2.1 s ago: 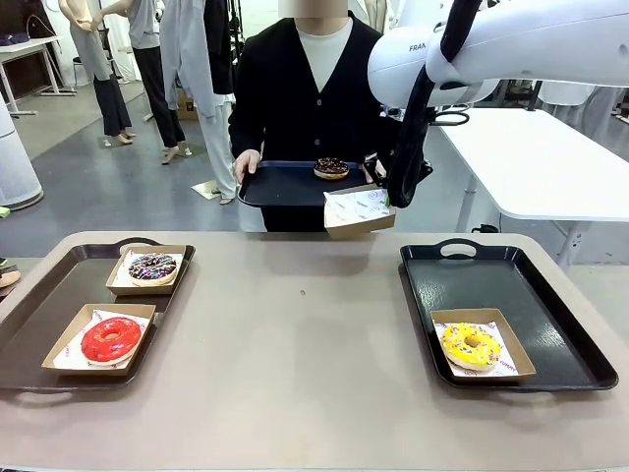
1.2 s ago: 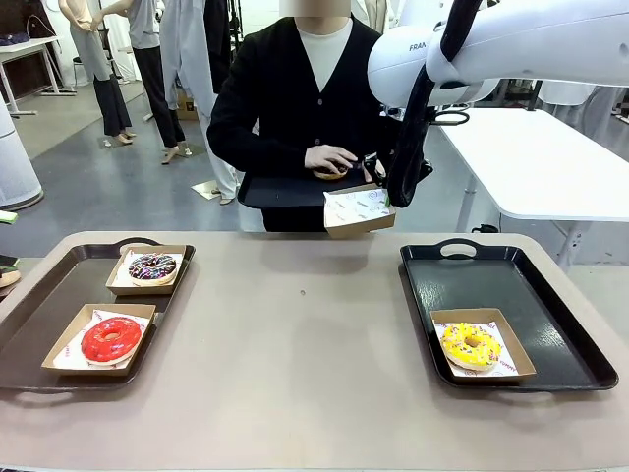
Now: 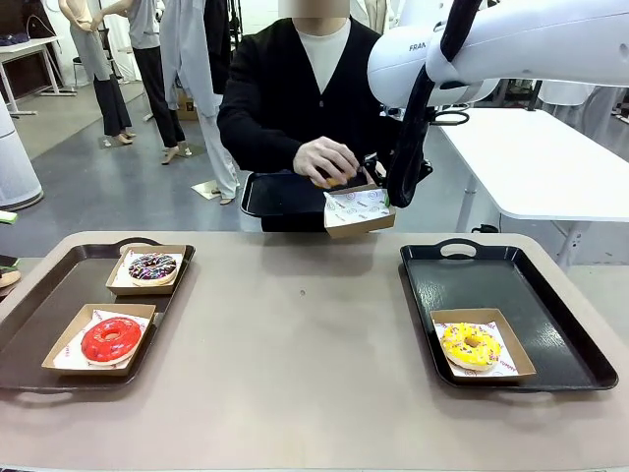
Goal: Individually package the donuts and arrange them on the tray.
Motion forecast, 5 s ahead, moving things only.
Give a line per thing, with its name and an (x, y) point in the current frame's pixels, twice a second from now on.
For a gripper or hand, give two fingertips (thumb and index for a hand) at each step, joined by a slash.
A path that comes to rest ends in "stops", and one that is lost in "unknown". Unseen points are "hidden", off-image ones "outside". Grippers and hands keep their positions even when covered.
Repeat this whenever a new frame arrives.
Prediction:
chocolate donut with sprinkles: (329, 176) (350, 199) (357, 208) (357, 208) (377, 207) (413, 207) (447, 221) (442, 233) (437, 245) (435, 256) (444, 265)
paper-lined cardboard box: (359, 210) (359, 212) (359, 212) (359, 212) (380, 209) (418, 208) (453, 221) (448, 233) (443, 246) (440, 257) (448, 264)
black serving tray without handles: (310, 193) (310, 193) (307, 193) (296, 191) (289, 191) (288, 191) (309, 187) (353, 174) (397, 161) (440, 151) (476, 155)
hand on the left: (330, 175)/(356, 175) (353, 192)/(376, 200) (340, 160)/(342, 175) (259, 177)/(255, 188) (223, 183)/(216, 192) (221, 183)/(214, 192) (243, 182)/(238, 193) (308, 175)/(305, 184) (373, 168)/(372, 176) (426, 162)/(426, 169) outside
hand on the right: (371, 183)/(381, 186) (371, 184)/(382, 186) (370, 184)/(380, 187) (360, 186)/(372, 190) (353, 187)/(365, 192) (352, 187)/(362, 193) (363, 180)/(376, 185) (381, 163)/(396, 167) (398, 146)/(416, 149) (417, 132)/(437, 135) (445, 136)/(462, 137)
robot's right gripper: (389, 204)/(388, 204) (389, 204)/(389, 204) (389, 204)/(388, 204) (389, 204)/(388, 204) (391, 204)/(390, 204) (453, 200)/(452, 200) (478, 216)/(477, 216) (462, 236)/(461, 236) (462, 247)/(462, 246) (462, 246)/(462, 246) (473, 254)/(472, 254)

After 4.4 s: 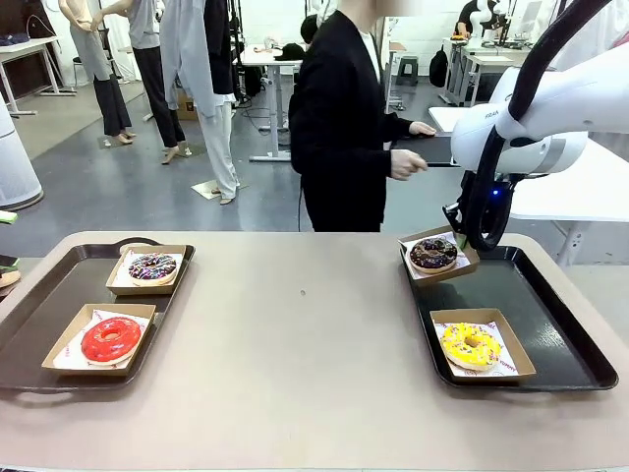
chocolate donut with sprinkles: (433, 255) (442, 263) (444, 269) (444, 274) stops
paper-lined cardboard box: (438, 256) (447, 262) (449, 268) (450, 274) stops
black serving tray without handles: (432, 150) (468, 155) (492, 162) (513, 171) (525, 176) stops
hand on the left: (426, 162)/(426, 169) outside outside outside (546, 191)/(544, 200) (546, 191)/(544, 200) outside outside outside (548, 188)/(546, 198) (548, 188)/(546, 198)
hand on the right: (412, 132)/(431, 135) (440, 135)/(457, 136) outside outside outside outside (499, 153)/(508, 148) (499, 153)/(507, 150) stops
robot's right gripper: (462, 246)/(462, 246) (468, 251)/(467, 251) (479, 261)/(478, 261) (479, 265)/(472, 264) (486, 263)/(463, 262) (497, 258)/(457, 255) (501, 254)/(464, 243) (551, 259)/(532, 231) (600, 266)/(599, 225) (611, 272)/(615, 230) (615, 276)/(623, 236)

